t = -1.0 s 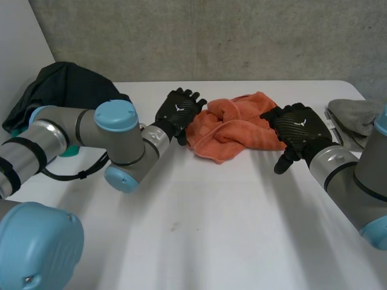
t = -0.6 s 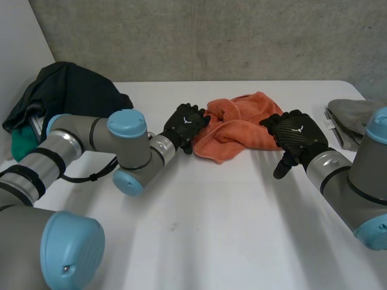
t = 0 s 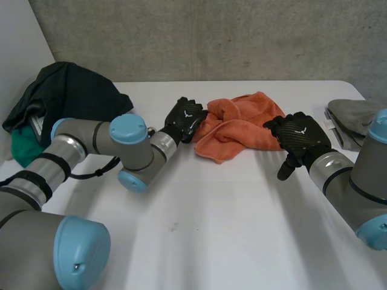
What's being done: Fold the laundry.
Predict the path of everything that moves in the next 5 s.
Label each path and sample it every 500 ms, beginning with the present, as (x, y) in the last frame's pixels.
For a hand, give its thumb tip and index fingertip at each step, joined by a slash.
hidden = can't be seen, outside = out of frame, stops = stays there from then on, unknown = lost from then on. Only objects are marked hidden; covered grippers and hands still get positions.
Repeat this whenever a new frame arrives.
orange towel: (238, 127) (175, 97) (151, 130) (218, 180) (221, 180) (218, 145) (215, 110) (221, 122) (226, 145) (227, 150) (224, 141)
left black-gloved robot hand: (189, 140)/(205, 115) (141, 13)/(150, 3) (103, 33)/(99, 17) (131, 214)/(141, 182) (150, 173)/(167, 129) (154, 123)/(165, 93) (158, 73)/(163, 57) (149, 126)/(154, 107) (146, 163)/(151, 147) (144, 166)/(149, 151) (135, 153)/(140, 137)
right black-gloved robot hand: (281, 177)/(265, 126) (279, 153)/(267, 101) (226, 149)/(220, 126) (259, 158)/(235, 132) (282, 184)/(272, 135) (280, 118)/(272, 82) (279, 52)/(272, 29) (270, 105)/(261, 86) (282, 176)/(278, 144) (310, 212)/(291, 174) (329, 165)/(316, 141)

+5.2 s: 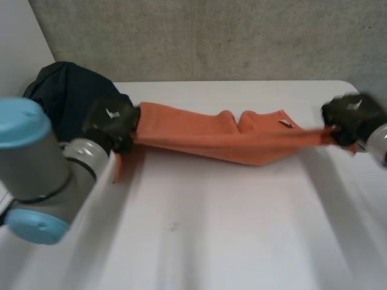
orange towel: (223, 136) (216, 168) (193, 9) (209, 138) (212, 137) (215, 138) (215, 137) (221, 101) (228, 66) (232, 58) (231, 161)
left black-gloved robot hand: (130, 146)/(135, 130) (111, 130)/(117, 117) outside (130, 169)/(135, 152) (104, 161)/(106, 133) (123, 170)/(131, 142) (119, 151)/(122, 138) (109, 113)/(112, 98) (98, 75)/(102, 59) (91, 70)/(97, 52) (98, 197)/(111, 182)
right black-gloved robot hand: (336, 139)/(327, 123) (347, 134)/(329, 118) outside (313, 151)/(305, 141) (335, 150)/(328, 140) (333, 153)/(326, 144) (332, 156)/(325, 146) (351, 111)/(346, 98) (370, 65)/(367, 50) (385, 52)/(382, 34) (385, 164)/(374, 146)

